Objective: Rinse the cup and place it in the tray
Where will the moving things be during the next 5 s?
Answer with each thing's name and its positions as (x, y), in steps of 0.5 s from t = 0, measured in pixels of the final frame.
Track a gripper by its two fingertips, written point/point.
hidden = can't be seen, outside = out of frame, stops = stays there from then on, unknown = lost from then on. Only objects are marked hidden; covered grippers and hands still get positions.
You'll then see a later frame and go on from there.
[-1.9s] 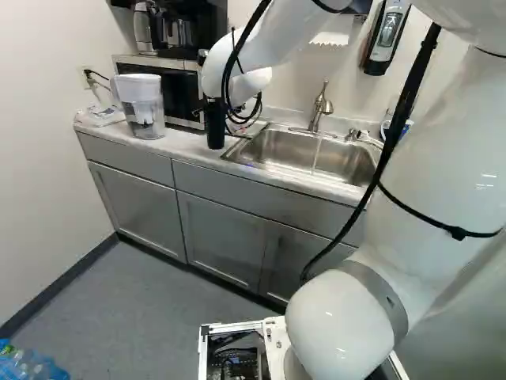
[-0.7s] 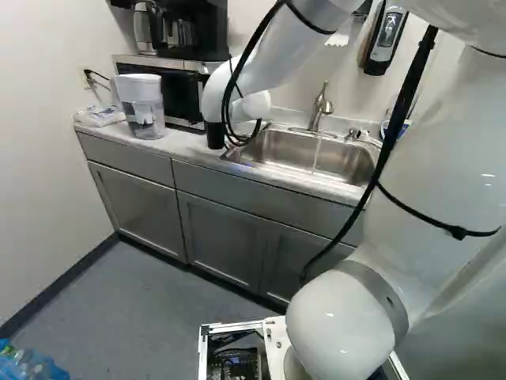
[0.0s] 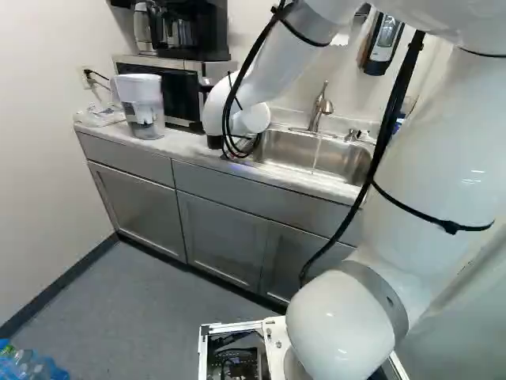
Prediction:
black cup: (215, 124) (213, 124) (212, 124) (213, 121) (215, 115) (219, 108) (225, 102) (234, 100) (247, 101) (260, 102) (272, 104)
robot gripper: (202, 120)/(231, 127) (203, 121)/(226, 126) (203, 121)/(223, 126) (204, 118)/(224, 122) (206, 111)/(226, 116) (210, 105)/(230, 110) (216, 99)/(236, 104) (225, 97)/(245, 102) (238, 98)/(258, 103) (250, 99)/(271, 104) (262, 101)/(283, 106)

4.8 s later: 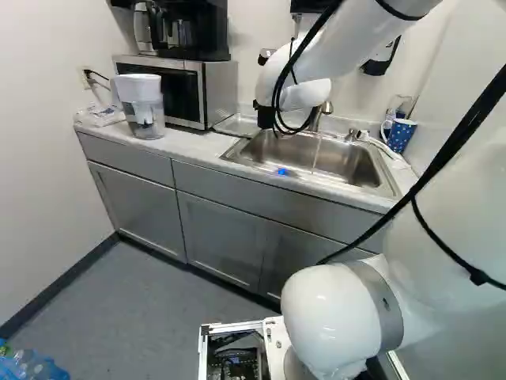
black cup: (267, 103) (279, 106) (290, 111) (298, 116) (304, 123) (308, 132) (314, 139) (318, 141) stops
robot gripper: (258, 100)/(278, 104) (270, 103)/(290, 108) (281, 108)/(301, 112) (289, 112)/(309, 117) (294, 120)/(315, 124) (299, 129)/(319, 134) (304, 136)/(325, 141) (308, 138)/(329, 142) stops

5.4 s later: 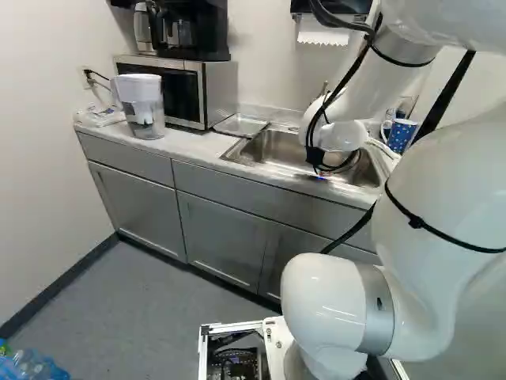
black cup: (318, 141) (318, 141) (318, 141) (318, 141) (318, 141) (318, 141) (318, 141) (318, 141) (318, 141) (310, 140) (298, 137)
robot gripper: (308, 138)/(329, 142) (308, 138)/(329, 142) (308, 138)/(329, 142) (308, 138)/(329, 142) (308, 138)/(329, 142) (308, 138)/(329, 142) (308, 138)/(329, 142) (308, 138)/(329, 142) (308, 138)/(329, 142) (301, 136)/(321, 141) (289, 134)/(309, 138)

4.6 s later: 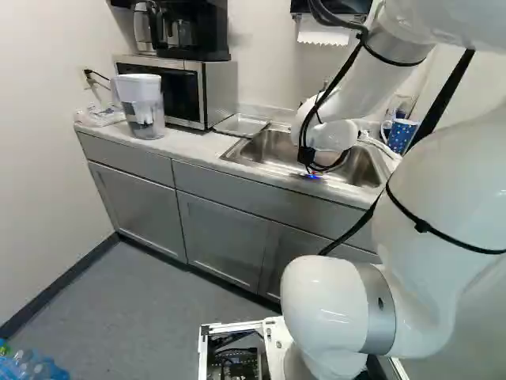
black cup: (308, 139) (296, 136) (286, 128) (277, 120) (275, 112) (275, 106) (276, 99) (277, 95) (279, 93) (281, 92) (283, 90)
robot gripper: (299, 136)/(319, 141) (286, 133)/(307, 138) (277, 125)/(297, 130) (267, 117)/(288, 121) (266, 109)/(286, 113) (266, 103)/(286, 108) (266, 96)/(287, 101) (269, 90)/(287, 98) (272, 87)/(287, 99) (276, 83)/(288, 100) (280, 80)/(287, 99)

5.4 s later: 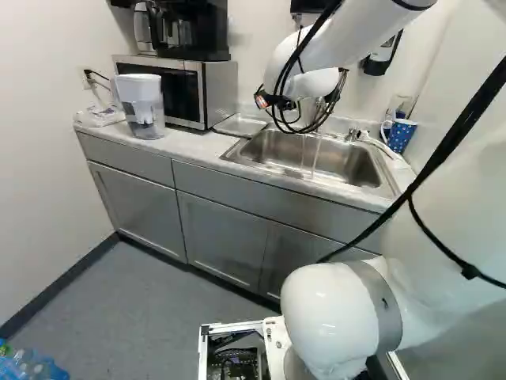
robot gripper: (284, 78)/(286, 98) (288, 76)/(284, 96) (292, 76)/(282, 93) (296, 76)/(281, 90) (297, 76)/(281, 89) (297, 76)/(281, 89) (295, 76)/(281, 91) (291, 76)/(283, 95) (286, 77)/(285, 98) (282, 79)/(286, 98) (279, 81)/(287, 99)

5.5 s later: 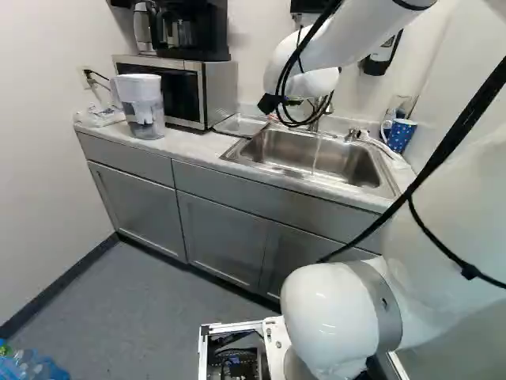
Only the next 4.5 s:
black cup: (281, 91) (279, 92) (277, 92) (276, 91) (273, 90) (263, 91) (257, 95) (252, 100) (248, 104) (246, 111)
robot gripper: (276, 82)/(289, 99) (271, 86)/(288, 96) (268, 87)/(287, 94) (267, 88)/(287, 93) (263, 87)/(283, 92) (255, 88)/(273, 93) (248, 92)/(266, 97) (244, 97)/(261, 101) (240, 102)/(256, 106) (239, 108)/(255, 112)

